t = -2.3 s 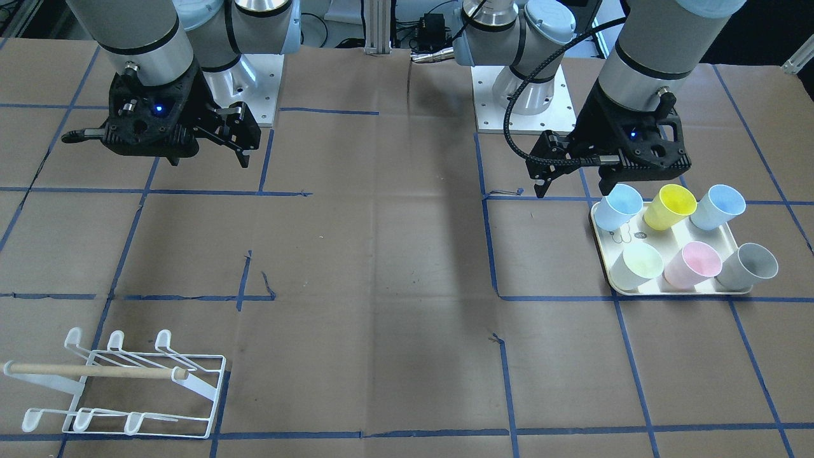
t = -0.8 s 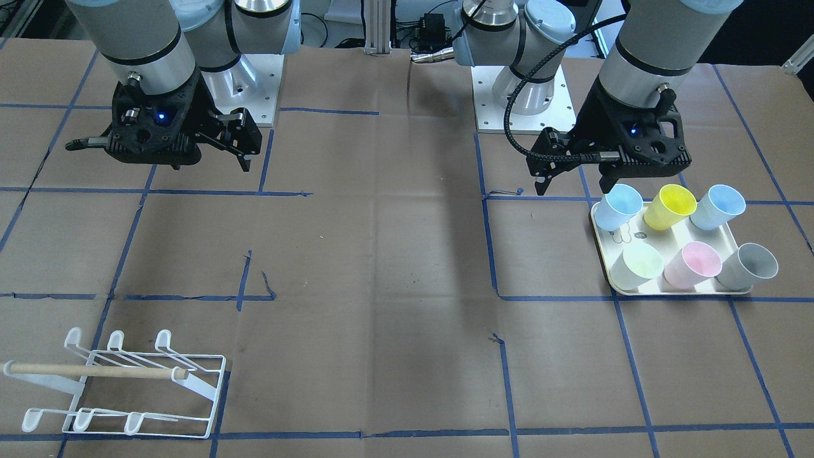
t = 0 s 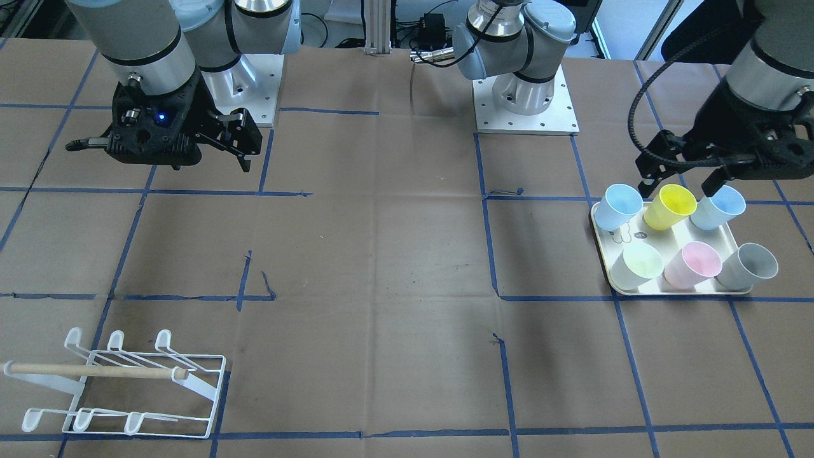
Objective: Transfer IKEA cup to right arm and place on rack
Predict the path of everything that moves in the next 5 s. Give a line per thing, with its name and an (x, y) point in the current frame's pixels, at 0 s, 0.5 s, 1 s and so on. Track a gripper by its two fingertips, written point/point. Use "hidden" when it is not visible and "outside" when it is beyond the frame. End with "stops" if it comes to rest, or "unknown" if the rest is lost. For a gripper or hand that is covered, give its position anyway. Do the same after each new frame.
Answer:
white cup: (636, 265) (636, 265) (636, 265) (636, 265) (636, 265) (636, 265) (637, 265) (655, 266) (672, 268) (698, 261) (685, 284)
robot's left gripper: (695, 194)/(637, 195) (723, 193)/(670, 192) (697, 220)/(648, 220) (666, 247)/(620, 245) (652, 263)/(608, 261) (649, 265)/(606, 265) (640, 260)/(601, 262) (629, 256)/(620, 257) (650, 256)/(649, 256) (692, 243)/(690, 243) (678, 262)/(676, 262)
robot's right gripper: (245, 166)/(183, 164) (245, 166)/(183, 164) (245, 166)/(183, 164) (245, 166)/(183, 164) (245, 165)/(183, 164) (246, 165)/(184, 164) (246, 166)/(184, 165) (248, 170)/(186, 169) (276, 204)/(219, 201) (300, 234)/(249, 234) (322, 236)/(280, 242)

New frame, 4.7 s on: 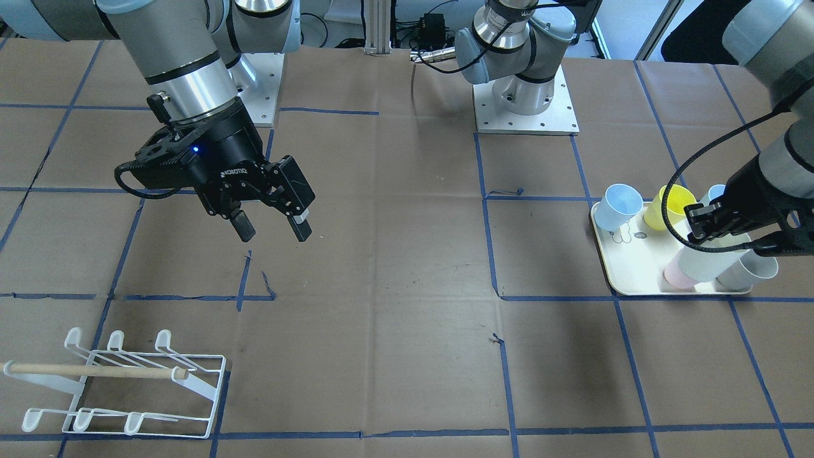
white cup: (707, 258) (674, 296) (629, 314) (557, 290) (497, 268) (462, 252) (428, 237) stops
robot's left gripper: (693, 241)/(692, 241) (660, 280)/(658, 280) (596, 305)/(594, 304) (532, 263)/(530, 261) (482, 239)/(481, 237) (436, 219)/(435, 218) (425, 215)/(424, 213) stops
robot's right gripper: (309, 237)/(260, 239) (323, 231)/(288, 239) (325, 209)/(316, 220) (323, 219)/(322, 226) (341, 235)/(337, 240) (373, 225)/(369, 227) (377, 227)/(373, 229) (391, 231)/(385, 232) (404, 240)/(396, 239) (418, 250)/(407, 247) (420, 251)/(409, 249)

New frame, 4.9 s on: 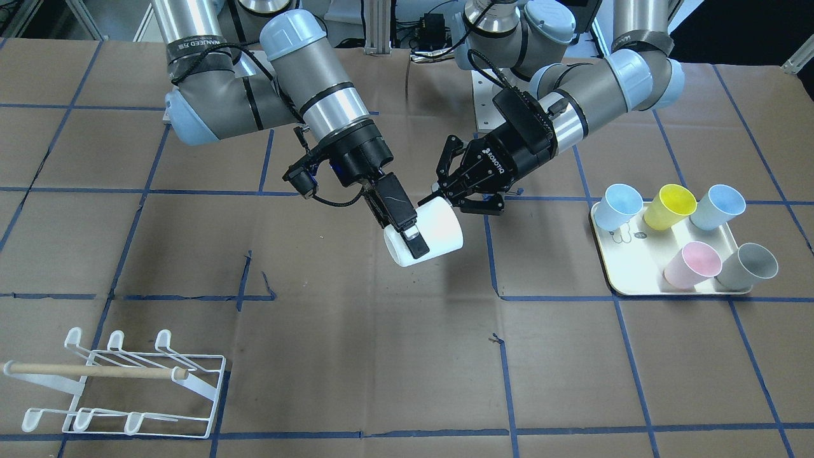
white cup: (425, 233) (425, 231) (426, 229) (420, 233) (413, 239) (380, 255) (250, 316) (184, 357) (119, 399) (99, 419) (121, 419)
robot's left gripper: (420, 211)/(419, 210) (419, 210)/(419, 209) (422, 214)/(417, 207) (445, 227)/(412, 178) (497, 240)/(455, 191) (583, 275)/(528, 240) (617, 285)/(561, 274) (601, 240)/(542, 239) (606, 162)/(546, 163) (612, 139)/(554, 140) (649, 138)/(597, 136)
robot's right gripper: (420, 251)/(409, 248) (421, 253)/(412, 251) (422, 252)/(413, 250) (421, 253)/(412, 251) (420, 254)/(411, 252) (363, 288)/(359, 284) (246, 337)/(233, 334) (143, 373)/(115, 368) (96, 431)/(47, 430) (106, 448)/(54, 449) (115, 447)/(65, 447)

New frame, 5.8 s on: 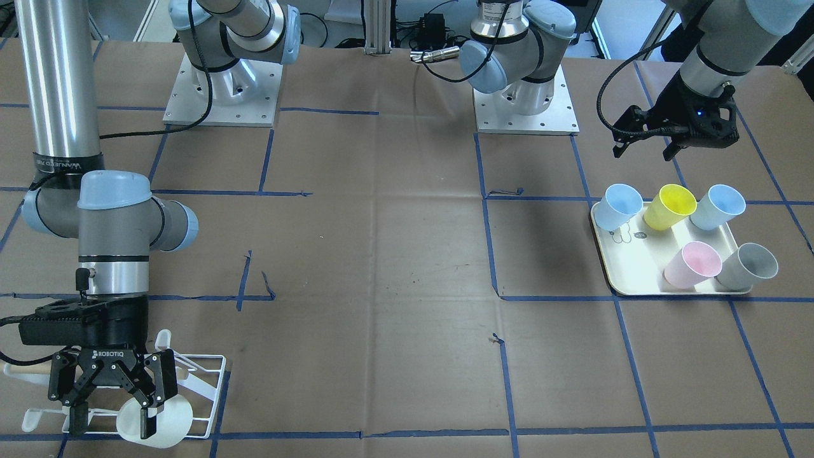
light blue cup: (618, 206) (618, 206) (618, 206) (626, 207) (642, 209) (658, 211) (714, 223) (730, 275) (681, 340) (601, 320) (515, 289)
robot's left gripper: (661, 159)/(616, 156) (644, 191)/(602, 190) (627, 198)/(587, 197) (623, 199)/(586, 199) (611, 202)/(596, 202) (638, 203)/(637, 203) (709, 196)/(707, 196) (721, 252)/(719, 252) (670, 307)/(669, 306) (587, 297)/(585, 296) (501, 262)/(500, 260)
robot's right gripper: (142, 437)/(80, 436) (133, 432)/(65, 431) (142, 393)/(63, 399) (204, 310)/(138, 324) (273, 254)/(235, 276) (300, 237)/(292, 260) (307, 237)/(310, 257) (300, 238)/(305, 258) (281, 243)/(296, 260) (304, 239)/(318, 253) (318, 241)/(331, 251)

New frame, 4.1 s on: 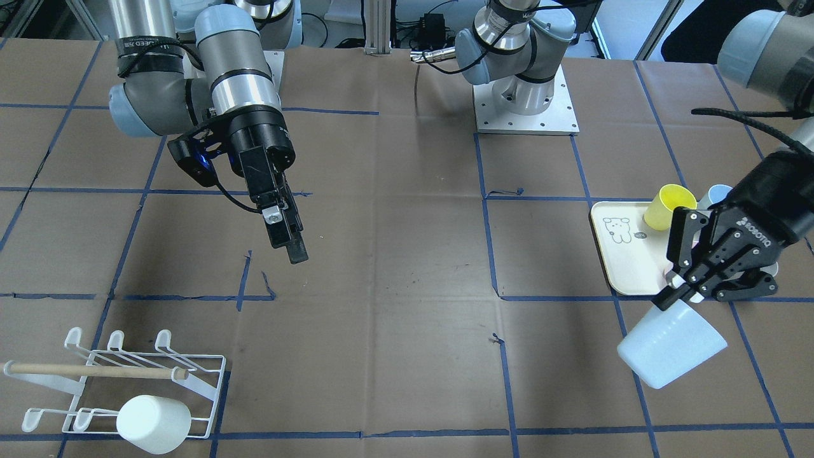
light blue cup: (672, 345) (585, 314) (498, 283) (446, 263) (432, 258) (419, 253) stops
robot's left gripper: (659, 309)/(657, 308) (569, 292)/(568, 290) (485, 255)/(484, 253) (441, 235)/(440, 234) (422, 227)/(422, 226) (417, 225)/(416, 223) stops
robot's right gripper: (281, 244)/(298, 259) (309, 238)/(323, 252) (323, 243)/(335, 251) (341, 245)/(352, 246) (359, 233)/(367, 229) (378, 232)/(385, 228) (392, 251)/(396, 244) (402, 260)/(404, 250) (405, 265)/(406, 254) (409, 265)/(409, 254) (412, 266)/(412, 256)

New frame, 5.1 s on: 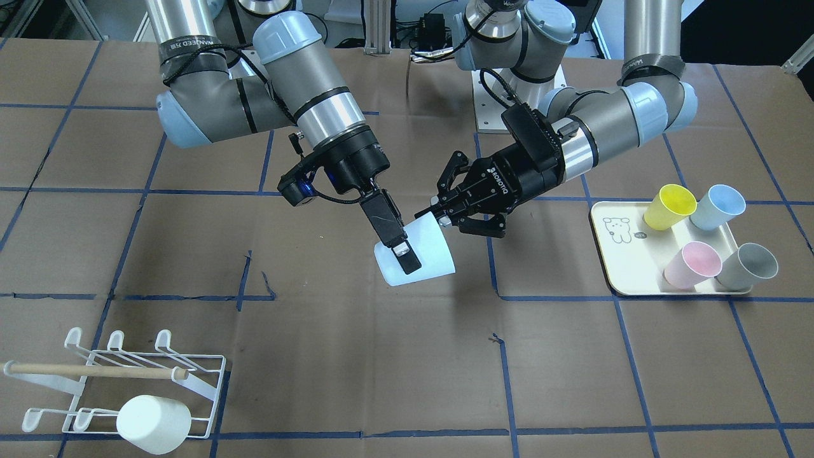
light blue cup: (416, 251) (416, 250) (417, 248) (385, 264) (341, 285) (209, 325) (61, 364) hidden (15, 419) (18, 417) (22, 413)
robot's left gripper: (418, 226)/(416, 222) (420, 230)/(415, 221) (434, 242)/(413, 203) (519, 268)/(478, 215) (595, 313)/(542, 273) (626, 330)/(572, 319) (597, 264)/(540, 267) (594, 203)/(537, 208) (593, 194)/(536, 199) stops
robot's right gripper: (412, 267)/(412, 257) (413, 266)/(413, 258) (414, 265)/(413, 257) (410, 269)/(410, 260) (336, 305)/(336, 298) (207, 348)/(186, 348) (25, 389)/outside outside outside (27, 429)/outside (31, 427)/outside

